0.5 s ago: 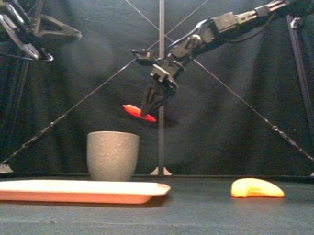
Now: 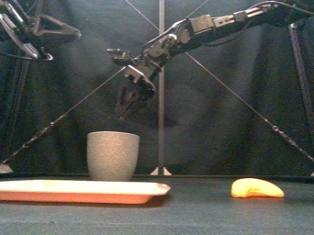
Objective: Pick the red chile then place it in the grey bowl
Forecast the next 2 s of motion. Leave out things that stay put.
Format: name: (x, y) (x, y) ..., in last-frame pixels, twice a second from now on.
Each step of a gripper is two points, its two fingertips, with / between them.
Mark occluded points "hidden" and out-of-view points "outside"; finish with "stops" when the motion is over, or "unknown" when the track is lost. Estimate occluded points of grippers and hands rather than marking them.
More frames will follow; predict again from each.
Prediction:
right gripper: (119, 119)/(124, 119) (160, 90)/(165, 86) (201, 62)/(206, 53) (242, 33)/(247, 20) (244, 35)/(249, 22)

